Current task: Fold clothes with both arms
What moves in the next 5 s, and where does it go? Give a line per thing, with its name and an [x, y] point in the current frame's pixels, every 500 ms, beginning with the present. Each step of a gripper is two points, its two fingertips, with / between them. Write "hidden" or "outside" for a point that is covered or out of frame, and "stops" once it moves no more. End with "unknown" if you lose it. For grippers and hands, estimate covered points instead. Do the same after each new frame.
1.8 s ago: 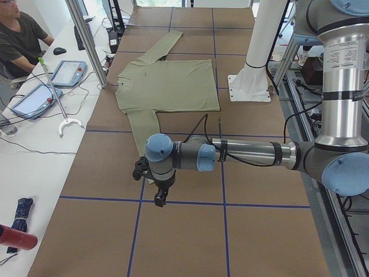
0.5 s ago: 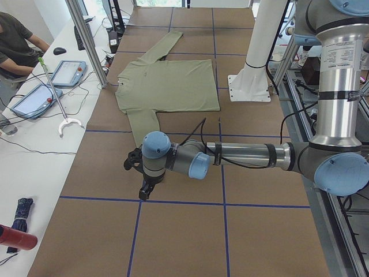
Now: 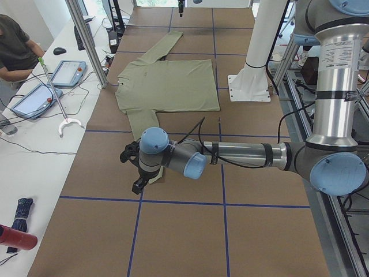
robot's left gripper: [140, 191]/[153, 174] [136, 188]/[149, 172] [136, 188]/[149, 171] [136, 188]/[149, 172] [136, 188]/[149, 172] [136, 189]/[149, 172] [136, 189]/[149, 172] [136, 189]/[149, 172] [137, 192]/[149, 176] [138, 201]/[150, 184] [137, 202]/[150, 185]
robot's right gripper: [181, 18]/[180, 14] [174, 29]/[172, 24] [174, 35]/[173, 30] [178, 35]/[177, 31] [178, 35]/[177, 31] [178, 35]/[177, 33] [177, 34]/[177, 34] [173, 30]/[173, 30] [160, 28]/[160, 28] [149, 47]/[149, 47] [148, 74]/[148, 73]

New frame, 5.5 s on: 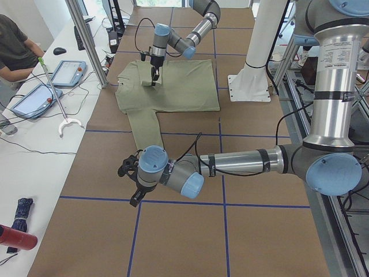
robot's left gripper: [137, 201]/[150, 184] [136, 199]/[148, 182] [133, 195]/[144, 177] [143, 177]/[148, 160] [152, 181]/[151, 164] [158, 181]/[155, 165] [159, 183]/[156, 168] [159, 182]/[156, 170] [157, 177]/[156, 174] [157, 174]/[157, 174] [154, 153]/[154, 153]
robot's right gripper: [153, 86]/[153, 86] [159, 96]/[158, 94] [159, 95]/[157, 90] [155, 72]/[155, 66] [158, 47]/[158, 41] [161, 39]/[159, 33] [161, 38]/[160, 32] [162, 37]/[160, 31] stops

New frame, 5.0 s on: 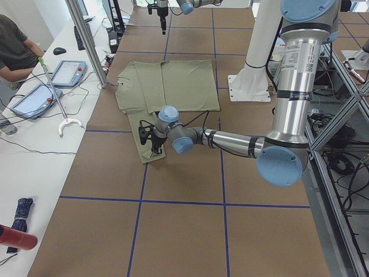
olive green long-sleeve shirt: [162, 94] [163, 91] [164, 89] stops
robot's left gripper: [153, 150]/[153, 150] [146, 113]/[146, 113] [147, 75]/[147, 75] [161, 53]/[161, 53] [164, 55]/[164, 55] [175, 54]/[173, 52] [174, 63]/[167, 53] [180, 70]/[175, 59] [189, 74]/[186, 62] [192, 78]/[190, 65] [192, 77]/[190, 65]
robot's right gripper: [164, 36]/[163, 30] [170, 32]/[168, 26] [178, 27]/[176, 21] [179, 25]/[178, 19] [180, 25]/[178, 20] [179, 25]/[178, 20] [179, 25]/[177, 20] [182, 35]/[182, 31] [197, 49]/[197, 44] [209, 60]/[209, 54] [210, 64]/[210, 59]

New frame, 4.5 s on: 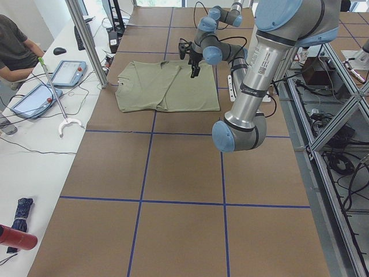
robot's left gripper: [192, 78]/[190, 65] [192, 77]/[190, 65] [192, 78]/[190, 66] [192, 79]/[190, 66] [203, 93]/[200, 81] [219, 104]/[214, 94] [218, 112]/[214, 103] [217, 112]/[214, 106] [217, 112]/[214, 107] stops
robot's right gripper: [209, 60]/[209, 54] [210, 64]/[210, 59] [210, 64]/[210, 60] [210, 63]/[210, 62] [210, 61]/[210, 61] [209, 58]/[209, 58] [208, 57]/[208, 57] [208, 57]/[208, 56] stops

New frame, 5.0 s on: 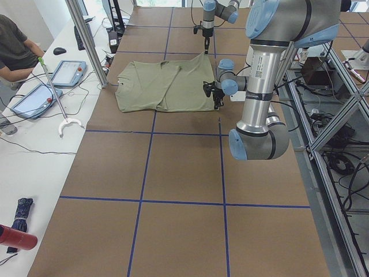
olive green long-sleeve shirt: [167, 85] [167, 84] [173, 83] [182, 81] [180, 82] [174, 83] [169, 85] [168, 85] [166, 84] stops
robot's left gripper: [216, 109]/[215, 109] [216, 103]/[216, 103] [222, 91]/[222, 91] [235, 84]/[235, 84] [225, 82]/[225, 82] [198, 80]/[198, 80] [179, 84]/[179, 84] [165, 94]/[165, 94] [160, 103]/[160, 102] [158, 103]/[157, 103] [153, 102]/[153, 102]
robot's right gripper: [206, 55]/[206, 55] [206, 54]/[206, 54] [213, 46]/[213, 46] [224, 39]/[224, 39] [212, 39]/[212, 39] [191, 41]/[191, 41] [171, 46]/[171, 46] [160, 52]/[160, 52] [156, 53]/[156, 53] [153, 52]/[153, 52] [150, 53]/[151, 52]

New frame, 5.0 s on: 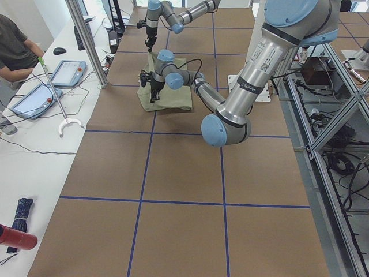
robot's left gripper: [152, 103]/[152, 102] [148, 104]/[148, 103] [148, 104]/[148, 104] [148, 104]/[148, 104] [147, 104]/[147, 104] [146, 104]/[146, 102] [147, 105]/[145, 95] [148, 102]/[146, 91] stops
robot's right gripper: [150, 53]/[150, 52] [150, 54]/[150, 53] [149, 53]/[149, 53] [148, 53]/[148, 53] [147, 54]/[147, 54] [147, 56]/[149, 55] [148, 58]/[153, 54] [163, 59]/[167, 55] [175, 60]/[178, 56] [178, 62]/[181, 57] [180, 63]/[183, 58]

